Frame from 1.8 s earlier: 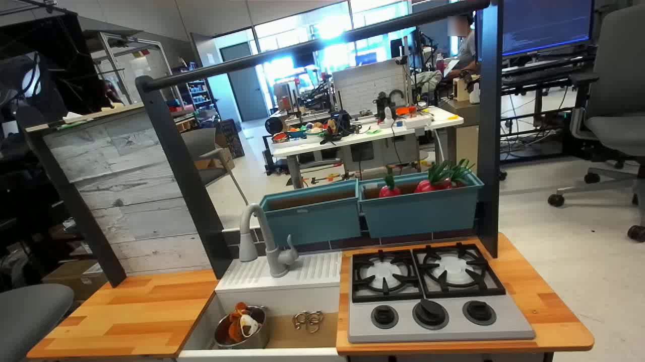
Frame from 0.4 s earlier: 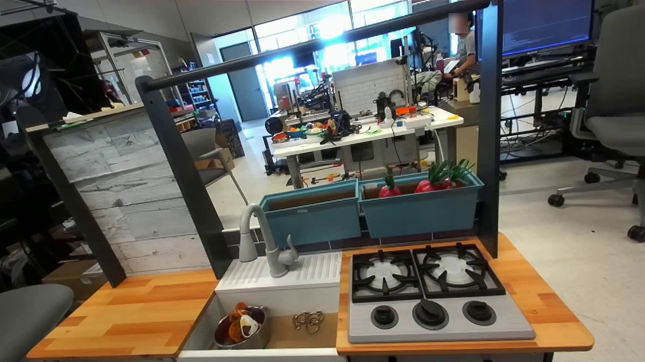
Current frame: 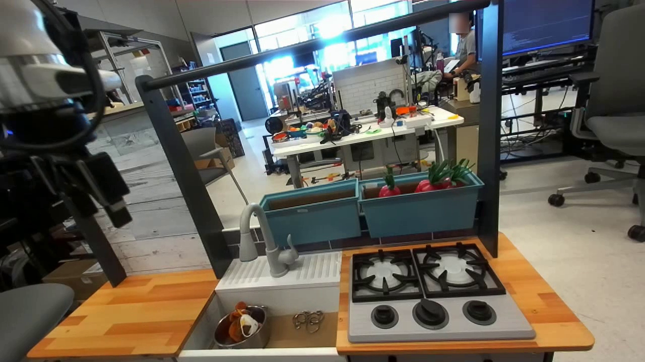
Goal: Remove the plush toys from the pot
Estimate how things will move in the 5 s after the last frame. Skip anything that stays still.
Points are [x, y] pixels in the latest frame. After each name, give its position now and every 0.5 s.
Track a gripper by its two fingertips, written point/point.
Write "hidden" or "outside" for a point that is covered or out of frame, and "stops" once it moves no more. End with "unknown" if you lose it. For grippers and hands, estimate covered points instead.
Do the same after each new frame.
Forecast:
brown and white plush toy: [247, 324] [247, 324] [247, 324] [247, 324] [247, 324] [247, 325] [246, 323] [225, 307] [178, 281] [144, 267] [148, 278]
gripper: [126, 224]/[94, 217] [181, 233]/[154, 225] [192, 252]/[169, 242] [248, 306]/[223, 297] [265, 313]/[238, 309] [259, 335]/[239, 330] [251, 336]/[246, 334] [230, 321]/[229, 321] [178, 295]/[177, 295] [134, 273]/[133, 273] [140, 282]/[138, 281]

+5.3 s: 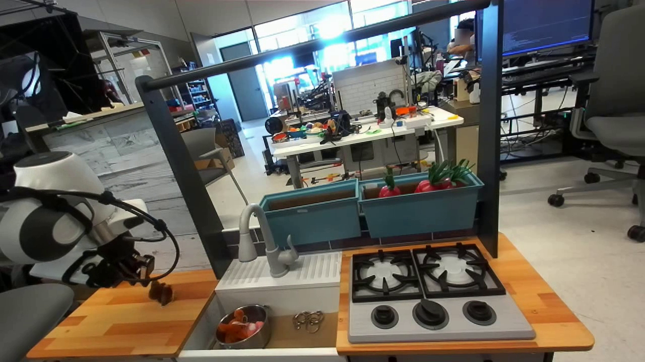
gripper: [147, 284]/[137, 283] [156, 268]/[128, 264] [158, 259]/[125, 255] [185, 256]/[154, 253] [222, 286]/[195, 281] [238, 313]/[214, 305] [247, 323]/[224, 316] [246, 324]/[224, 318] [248, 337]/[229, 330] [239, 349]/[233, 346] [231, 340]/[230, 340]

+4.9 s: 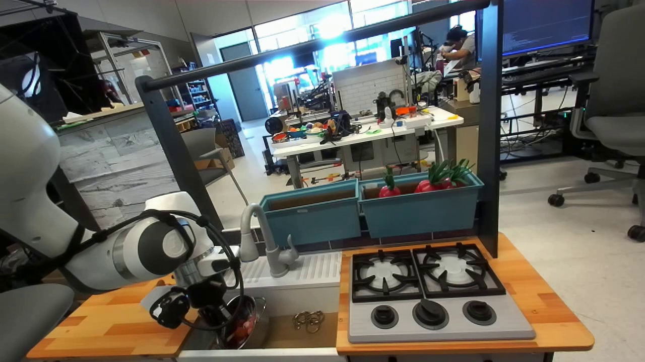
orange-brown plush toy: [238, 330] [223, 299] [163, 268] [128, 271] [119, 291] [121, 298] stops
gripper: [233, 348]/[232, 347] [216, 296]/[216, 295] [165, 257]/[164, 257] [100, 266]/[98, 265] [115, 293]/[105, 289] [123, 279]/[96, 270] [124, 272]/[93, 262] [144, 276]/[115, 267] [199, 280]/[174, 270] [230, 309]/[211, 296] [245, 303]/[229, 293]

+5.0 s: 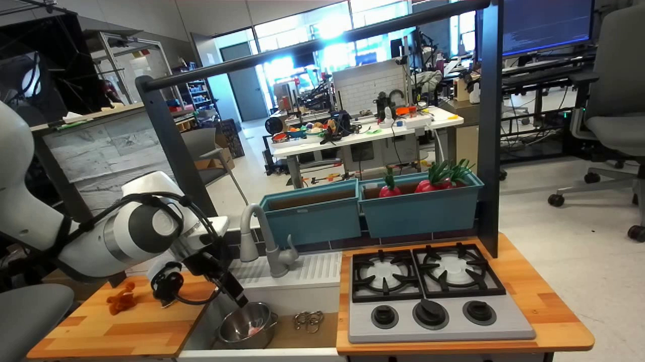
pink plush toy: [254, 331] [254, 331] [254, 331] [253, 332] [251, 329] [250, 325] [246, 320] [232, 305] [197, 274] [170, 248] [179, 239]
steel pot: [247, 327] [247, 327] [247, 327] [247, 327] [248, 326] [250, 325] [249, 324] [235, 318] [231, 317] [236, 322] [239, 326]
gripper: [245, 303]/[229, 293] [248, 326]/[238, 318] [251, 331]/[242, 324] [248, 329]/[242, 325] [256, 334]/[243, 327] [257, 331]/[247, 327] [252, 327]/[250, 326] [239, 307]/[237, 307] [196, 270]/[194, 269] [169, 249]/[166, 248] [183, 244]/[180, 243]

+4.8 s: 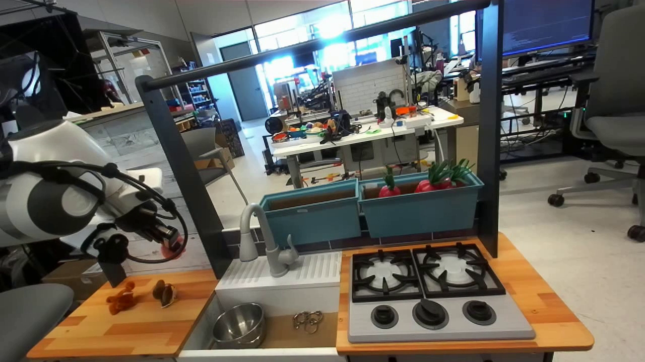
pink plush toy: [172, 247] [189, 227] [214, 215] [250, 218] [285, 221] [301, 227] [294, 238] [301, 248] [323, 258] [339, 256] [355, 251]
gripper: [177, 249]/[174, 248] [188, 236]/[185, 235] [219, 204]/[217, 202] [266, 206]/[264, 203] [317, 230]/[316, 226] [303, 222]/[302, 218] [311, 239]/[311, 235] [294, 250]/[294, 247] [319, 262]/[320, 259] [336, 257]/[336, 253] [348, 255]/[349, 251]

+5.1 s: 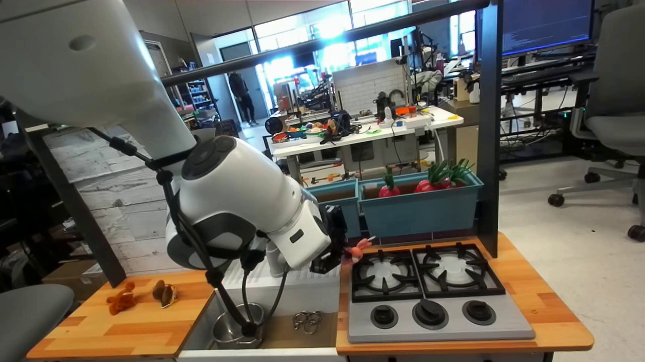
pink plush toy: [357, 250] [327, 261] [316, 264] stops
gripper: [348, 255]/[349, 251] [311, 250]/[314, 229] [271, 259]/[272, 224] [272, 255]/[273, 220] [256, 211]/[253, 175] [223, 210]/[214, 172] [221, 238]/[212, 200] [182, 314]/[177, 276] [175, 324]/[170, 286] [188, 326]/[179, 294] [178, 279]/[160, 269]

